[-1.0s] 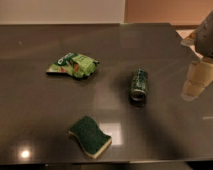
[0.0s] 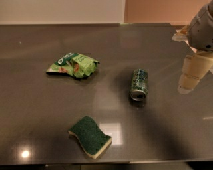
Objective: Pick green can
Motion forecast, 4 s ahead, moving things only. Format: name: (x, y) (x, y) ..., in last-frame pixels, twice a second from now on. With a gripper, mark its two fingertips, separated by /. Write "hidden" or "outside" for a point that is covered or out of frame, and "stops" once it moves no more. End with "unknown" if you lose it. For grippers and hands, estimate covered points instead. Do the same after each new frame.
green can: (139, 85) (139, 85) (139, 85) (139, 85) (139, 85) (139, 85) (140, 86) (138, 78) (135, 65)
robot gripper: (173, 38)/(182, 92) (153, 38)/(174, 85) (136, 44)/(168, 84) (127, 58)/(166, 90) (124, 73)/(164, 95) (124, 83)/(159, 97) (127, 87)/(150, 94) (126, 79)/(148, 86) (123, 66)/(145, 75)

